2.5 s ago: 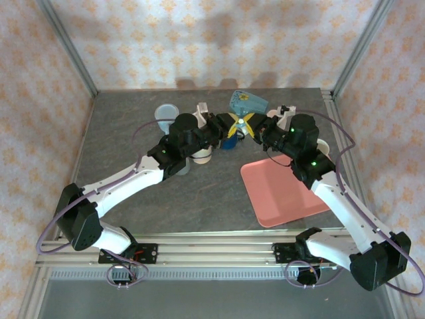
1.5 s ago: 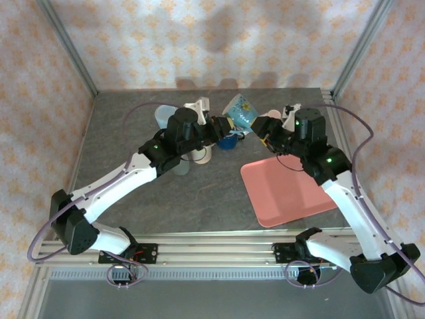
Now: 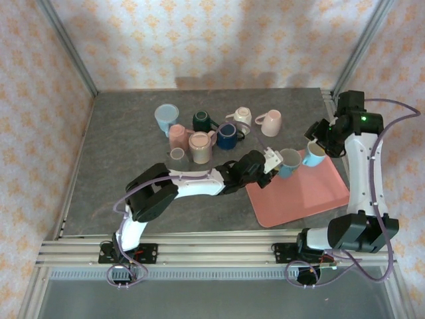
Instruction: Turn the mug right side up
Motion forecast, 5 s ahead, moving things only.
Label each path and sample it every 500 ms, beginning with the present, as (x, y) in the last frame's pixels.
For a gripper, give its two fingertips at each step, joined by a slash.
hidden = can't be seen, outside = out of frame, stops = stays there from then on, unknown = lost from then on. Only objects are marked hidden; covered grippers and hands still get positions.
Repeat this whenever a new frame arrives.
left gripper: (278, 166)/(280, 170) (280, 165)/(282, 169) (282, 164)/(284, 168) (283, 161)/(286, 165) (279, 157)/(284, 163) (256, 157)/(263, 163) (212, 159)/(218, 166) (174, 161)/(176, 170) (176, 163)/(177, 172) (179, 162)/(180, 171) (181, 161)/(183, 171)
right gripper: (306, 133)/(313, 141) (305, 135)/(313, 143) (304, 137)/(312, 146) (302, 138)/(312, 147) (301, 138)/(311, 147) (293, 136)/(303, 144) (263, 134)/(271, 142) (228, 136)/(232, 146) (232, 134)/(238, 147) stops

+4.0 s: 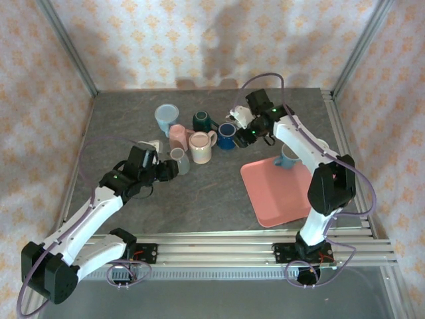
dark blue mug: (228, 136) (228, 136) (228, 136) (228, 136) (228, 137) (227, 139) (227, 139) (227, 139) (226, 139) (226, 144) (235, 131)
left gripper: (176, 163)/(177, 172) (179, 162)/(180, 171) (181, 161)/(183, 171) (183, 161)/(185, 170) (184, 162)/(185, 171) (183, 163)/(185, 172) (183, 163)/(184, 172) (183, 163)/(185, 173) (183, 163)/(185, 173) (182, 160)/(184, 169) (178, 152)/(182, 161)
right gripper: (232, 134)/(238, 147) (234, 135)/(239, 147) (235, 135)/(240, 146) (237, 136)/(241, 146) (237, 137)/(241, 148) (238, 138)/(243, 149) (237, 138)/(242, 148) (236, 138)/(241, 148) (234, 140)/(238, 146) (234, 146)/(237, 150) (239, 140)/(241, 145)

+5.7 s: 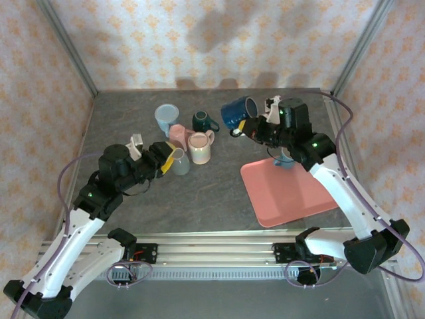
dark blue mug: (239, 114) (223, 110) (205, 112) (202, 113) (200, 113) (199, 113) (201, 112) (204, 110) (206, 107) (209, 107) (227, 122)
left gripper: (170, 143)/(175, 154) (173, 140)/(177, 154) (170, 139)/(175, 150) (178, 135)/(182, 145) (186, 130)/(189, 140) (192, 127)/(194, 136) (195, 125)/(196, 135) (198, 121)/(198, 129) (200, 118)/(199, 123) (201, 117)/(201, 121) (217, 130)/(217, 135)
right gripper: (239, 126)/(240, 130) (221, 121)/(222, 124) (203, 123)/(204, 126) (200, 123)/(201, 126) (197, 123)/(199, 126) (196, 123)/(198, 126) (198, 122)/(199, 125) (200, 120)/(201, 123) (201, 119)/(202, 122) (220, 123)/(222, 128) (261, 130)/(267, 138)

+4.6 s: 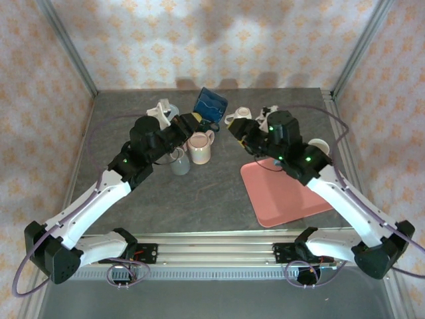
dark blue mug: (210, 107) (232, 126) (254, 158) (261, 165) (260, 164) (262, 165) (265, 165) (269, 165) stops
left gripper: (201, 118)/(202, 122) (221, 133)/(221, 138) (244, 159)/(242, 165) (253, 167)/(252, 171) (254, 167)/(253, 171) (256, 168)/(254, 172) (258, 169)/(258, 173) (260, 169)/(262, 173) (251, 159)/(256, 164) (239, 148)/(247, 152) (219, 144)/(225, 150)
right gripper: (228, 125)/(230, 131) (270, 131)/(276, 140) (284, 134)/(291, 144) (282, 142)/(291, 151) (284, 148)/(293, 157) (284, 148)/(293, 157) (284, 148)/(293, 157) (284, 148)/(293, 157) (285, 146)/(293, 155) (286, 143)/(294, 152) (266, 135)/(274, 142)

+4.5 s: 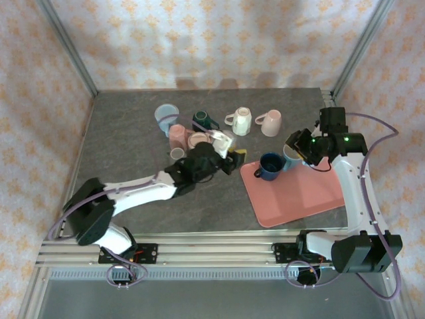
white mug: (241, 121) (241, 121) (241, 121) (241, 121) (241, 121) (241, 121) (247, 123) stops
left gripper: (239, 148)/(247, 152) (219, 144)/(225, 150) (199, 141)/(203, 149) (179, 138)/(181, 148) (178, 138)/(180, 147) (177, 138)/(179, 147) (175, 141)/(177, 150) (177, 143)/(179, 152) (178, 141)/(180, 150) stops
right gripper: (286, 143)/(294, 152) (266, 135)/(274, 142) (246, 127)/(254, 133) (226, 120)/(234, 123) (224, 123)/(233, 125) (223, 127)/(232, 126) (240, 139)/(249, 136) (237, 130)/(244, 128) stops

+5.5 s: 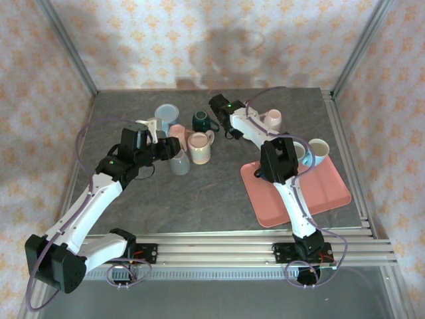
white mug: (250, 126) (251, 118) (244, 108) (230, 104) (223, 105) (219, 107) (215, 108) (214, 108) stops
left gripper: (179, 140)/(181, 148) (176, 134)/(180, 144) (187, 134)/(185, 147) (203, 128)/(207, 144) (205, 117)/(212, 132) (206, 122)/(214, 132) (198, 122)/(205, 132) (198, 122)/(205, 132) (199, 122)/(206, 132) (200, 124)/(205, 132) (197, 126)/(201, 132)
right gripper: (236, 132)/(240, 130) (238, 127)/(242, 126) (230, 122)/(232, 124) (218, 116)/(220, 120) (212, 119)/(214, 122) (209, 121)/(211, 124) (204, 123)/(206, 126) (203, 124)/(205, 127) (201, 124)/(203, 128) stops

